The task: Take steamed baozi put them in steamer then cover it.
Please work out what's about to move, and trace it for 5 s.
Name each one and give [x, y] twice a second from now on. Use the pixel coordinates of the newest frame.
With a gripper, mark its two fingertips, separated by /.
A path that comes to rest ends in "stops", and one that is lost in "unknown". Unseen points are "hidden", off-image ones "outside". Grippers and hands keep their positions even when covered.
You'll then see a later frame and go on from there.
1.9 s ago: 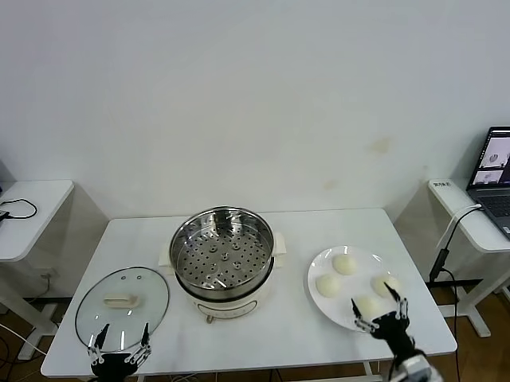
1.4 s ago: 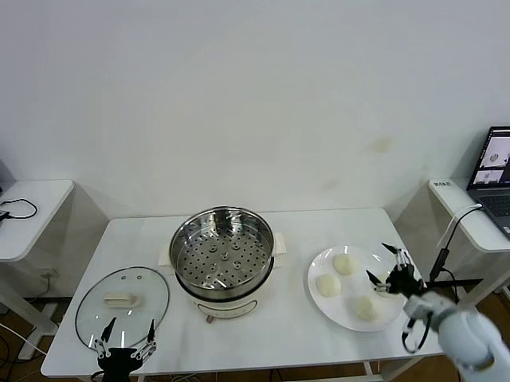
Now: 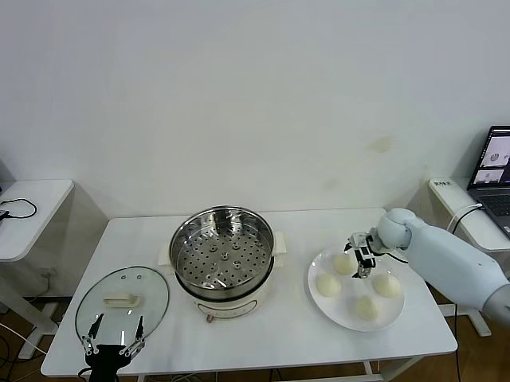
white steamed baozi: [344, 264] [344, 263] [344, 260] [334, 230] [288, 205] [244, 208] [219, 223] [222, 228] stops
left gripper: [103, 314]/[142, 315] [101, 313]/[140, 315] [101, 313]/[139, 314] [101, 311]/[139, 313] [96, 308]/[135, 310] [94, 307]/[133, 309] [94, 307]/[134, 309] [95, 306]/[134, 309] [94, 305]/[134, 308] [96, 301]/[135, 304] [97, 295]/[137, 298]
right gripper: [344, 251]/[352, 277] [343, 251]/[349, 274] [343, 250]/[348, 271] [332, 218]/[338, 240] [285, 193]/[293, 215] [237, 197]/[253, 215] [209, 212]/[232, 225] [209, 213]/[236, 227] [207, 207]/[239, 223] [230, 197]/[258, 218] [280, 206]/[299, 234]

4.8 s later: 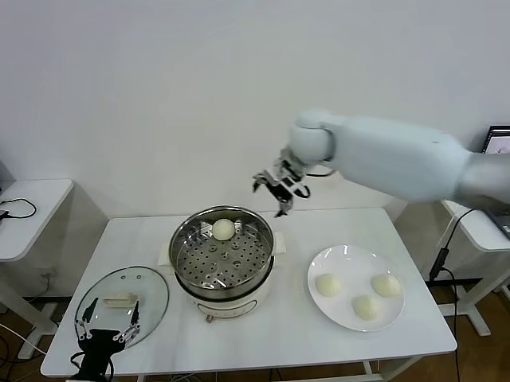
white steamed baozi: [328, 285] [328, 285] [328, 285] [328, 285] [328, 284] [330, 274] [321, 243] [275, 223] [213, 228] [199, 242] [198, 249]
left gripper: [98, 298]/[138, 300] [97, 292]/[136, 295] [92, 292]/[132, 295] [90, 292]/[130, 295] [90, 292]/[130, 295] [92, 291]/[132, 295] [94, 288]/[134, 291] [93, 284]/[133, 288] [89, 283]/[131, 286] stops
right gripper: [253, 191]/[276, 216] [309, 224]/[326, 253] [326, 253]/[339, 282] [327, 267]/[339, 295] [324, 272]/[333, 296] [325, 263]/[333, 285] [317, 232]/[324, 255] [271, 211]/[279, 234] [209, 216]/[221, 238] [187, 237]/[204, 253] [183, 239]/[204, 258]

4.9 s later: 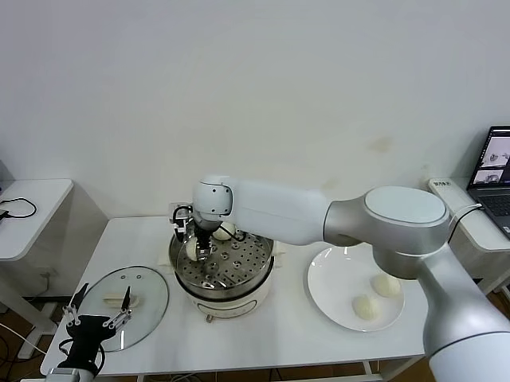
white steamed baozi: [367, 307] [367, 307] [367, 307] [367, 307] [367, 307] [367, 307] [367, 306] [359, 288] [339, 245] [299, 222] [238, 231]
left gripper: [88, 283]/[129, 286] [89, 281]/[130, 285] [94, 281]/[135, 285] [98, 283]/[139, 287] [101, 287]/[141, 291] [100, 287]/[140, 291] [99, 287]/[139, 291] [98, 287]/[138, 290] [95, 285]/[136, 288] [91, 284]/[132, 287] [84, 285]/[126, 287]
right gripper: [181, 241]/[202, 259] [199, 225]/[221, 247] [269, 229]/[288, 255] [323, 245]/[340, 274] [352, 277]/[368, 307] [360, 289]/[374, 318] [361, 293]/[372, 319] [353, 276]/[363, 300] [335, 233]/[344, 257] [294, 209]/[305, 232] [230, 218]/[248, 240]

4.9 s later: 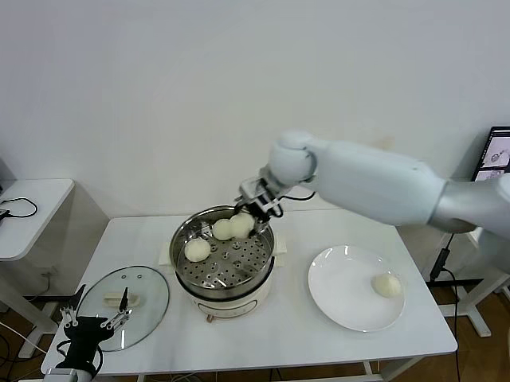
white steamed baozi: [242, 225] [222, 254] [217, 264] [216, 270] stops
right gripper: [234, 213]/[252, 235] [212, 242]/[234, 259] [205, 251]/[232, 266] [202, 255]/[233, 270] [204, 247]/[238, 263] [259, 215]/[285, 238] [331, 223]/[350, 251] [369, 250]/[384, 279] [387, 271]/[400, 300] [383, 272]/[392, 297] [383, 273]/[391, 294]

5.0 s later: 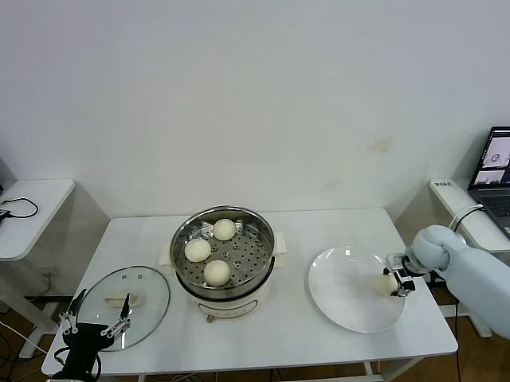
white steamed baozi: [386, 284] [383, 266] [356, 231] [297, 216] [258, 228] [247, 242] [247, 248] stops
left gripper: [86, 289]/[128, 293] [85, 288]/[128, 292] [84, 286]/[127, 290] [83, 286]/[126, 290] [81, 284]/[125, 287] [80, 283]/[123, 285] [80, 283]/[123, 285] [81, 283]/[124, 285] [83, 286]/[124, 288] [76, 283]/[115, 290] [76, 284]/[105, 298]
right gripper: [383, 273]/[391, 294] [379, 255]/[387, 278] [352, 219]/[360, 242] [296, 203]/[303, 227] [258, 216]/[265, 239] [244, 232]/[255, 253] [240, 237]/[255, 259] [243, 228]/[250, 251] [238, 194]/[228, 226] [290, 209]/[305, 215] [341, 233]/[374, 228]

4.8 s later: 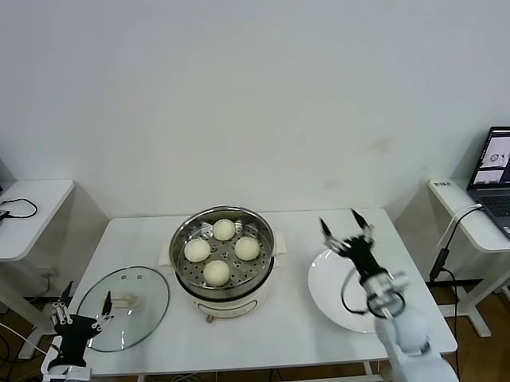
glass lid with cream handle: [123, 309] [123, 309] [123, 309] [123, 309] [123, 309] [122, 308] [118, 305] [108, 298] [99, 279] [122, 253] [170, 242]
left gripper: [73, 280]/[109, 290] [81, 290]/[100, 309] [100, 290]/[110, 310] [111, 281]/[119, 301] [114, 271]/[120, 298] [116, 267]/[121, 285] [114, 272]/[117, 282] [102, 271]/[104, 276] [88, 249]/[91, 256] [112, 222]/[115, 228] [163, 210]/[166, 216]
right gripper: [320, 217]/[351, 208] [372, 258]/[408, 256] [384, 275]/[422, 275] [390, 283]/[429, 285] [391, 286]/[430, 288] [390, 288]/[428, 289] [386, 288]/[423, 288] [381, 286]/[418, 285] [373, 285]/[410, 282] [360, 288]/[397, 282] [347, 288]/[381, 280]

